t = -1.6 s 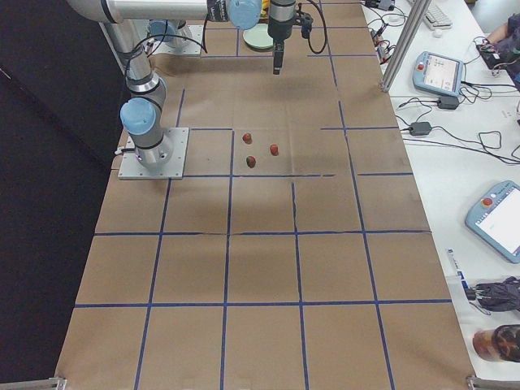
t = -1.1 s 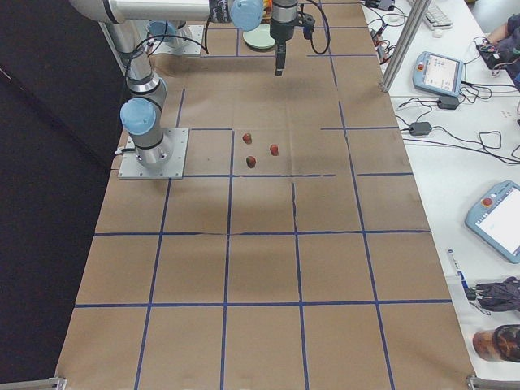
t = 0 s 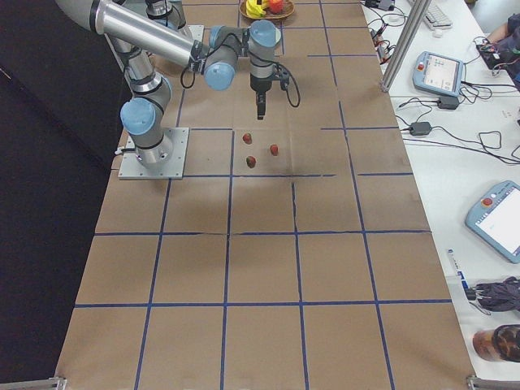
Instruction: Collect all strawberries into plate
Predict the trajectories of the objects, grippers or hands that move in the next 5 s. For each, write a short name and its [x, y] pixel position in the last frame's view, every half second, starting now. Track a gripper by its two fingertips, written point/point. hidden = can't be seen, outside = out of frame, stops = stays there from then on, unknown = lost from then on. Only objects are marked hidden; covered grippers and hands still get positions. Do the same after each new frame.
red strawberry: [247, 138] [247, 138] [247, 138] [247, 138] [254, 136] [264, 117] [275, 96] [282, 84] stops
robot's right gripper: [256, 108]/[257, 125] [245, 124]/[245, 139] [245, 129]/[244, 143] [247, 134]/[247, 142] [254, 134]/[254, 139] [266, 124]/[266, 129] [278, 96]/[277, 101] [283, 79]/[282, 84] [285, 81]/[284, 86] [290, 73]/[286, 85] [291, 80]/[289, 93]

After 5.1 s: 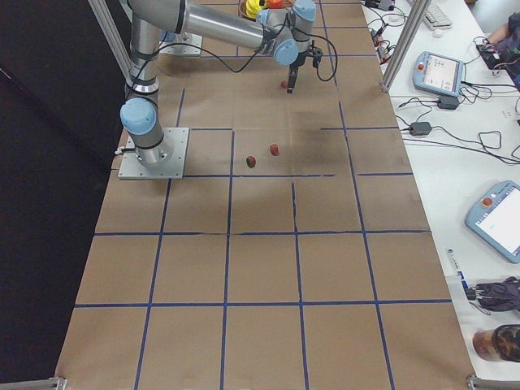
red strawberry: [284, 84] hidden hidden [284, 84] [284, 84] [284, 83] [284, 71] [284, 59] hidden hidden hidden
red strawberry: [274, 149] [274, 149] [274, 149] [274, 149] [274, 150] [274, 151] [280, 144] [287, 138] [288, 117] [287, 91] [287, 83]
robot's left gripper: outside/[262, 7] [272, 11]/[274, 20] [280, 35]/[284, 44] [286, 60]/[291, 69] [290, 73]/[294, 82] [285, 77]/[289, 85] [284, 80]/[287, 86] [286, 71]/[287, 75] [277, 38]/[276, 41] [262, 30]/[260, 33] [257, 33]/[255, 37]
robot's right gripper: [290, 84]/[288, 97] [277, 111]/[278, 127] [271, 139]/[273, 155] [275, 144]/[276, 161] [275, 144]/[276, 160] [276, 147]/[277, 157] [279, 148]/[279, 155] [287, 143]/[287, 150] [293, 113]/[293, 120] [289, 87]/[288, 92] [289, 81]/[288, 87]

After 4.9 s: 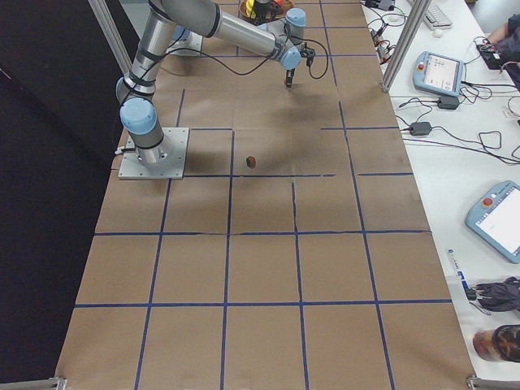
red strawberry: [288, 83] [285, 85] [282, 86] hidden hidden hidden hidden [282, 77] [278, 54] [276, 42] hidden
red strawberry: [251, 162] [251, 162] [251, 162] [251, 162] [251, 162] [251, 162] [251, 162] [252, 161] [253, 159] [261, 145] [275, 116]
robot's left gripper: [257, 33]/[255, 36] [257, 30]/[252, 37] [262, 28]/[259, 37] [267, 40]/[267, 48] [277, 63]/[279, 71] [284, 77]/[285, 86] [285, 82]/[286, 90] [284, 84]/[285, 88] [287, 62]/[286, 66] [272, 36]/[269, 40] [265, 33]/[262, 37]
robot's right gripper: [289, 81]/[288, 87] [286, 82]/[284, 87] [289, 72]/[286, 84] [292, 78]/[290, 92] [273, 111]/[274, 128] [258, 138]/[259, 155] [249, 148]/[250, 165] [248, 152]/[248, 165] [250, 156]/[250, 163] [260, 154]/[260, 160] [278, 124]/[278, 130]

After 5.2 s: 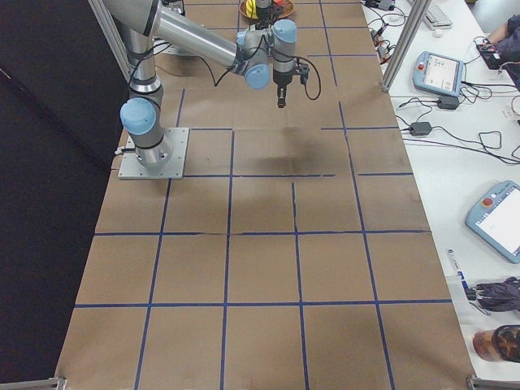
red strawberry: [281, 103] [281, 97] [281, 91] [281, 85] [281, 85] [281, 85] [281, 85] [281, 85] hidden hidden hidden
robot's left gripper: [265, 31]/[261, 38] [267, 31]/[261, 39] [268, 32]/[264, 40] [269, 34]/[266, 41] [268, 38]/[268, 46] [271, 53]/[274, 61] [277, 74]/[281, 83] [279, 78]/[283, 87] [281, 82]/[283, 86] [276, 59]/[276, 63] [260, 38]/[258, 41]
robot's right gripper: [281, 104]/[281, 110] [281, 86]/[280, 90] [281, 83]/[280, 88] [284, 80]/[282, 89] [289, 67]/[286, 81] [282, 59]/[281, 74] [271, 56]/[271, 73] [264, 56]/[263, 73] [263, 59]/[262, 75] [269, 58]/[268, 74] [271, 58]/[270, 74]

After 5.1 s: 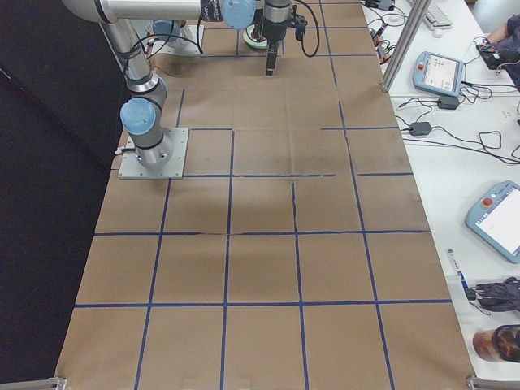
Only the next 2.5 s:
robot's left gripper: [259, 37]/[257, 41] [259, 33]/[256, 41] [257, 28]/[255, 37] [247, 2]/[245, 12] outside outside

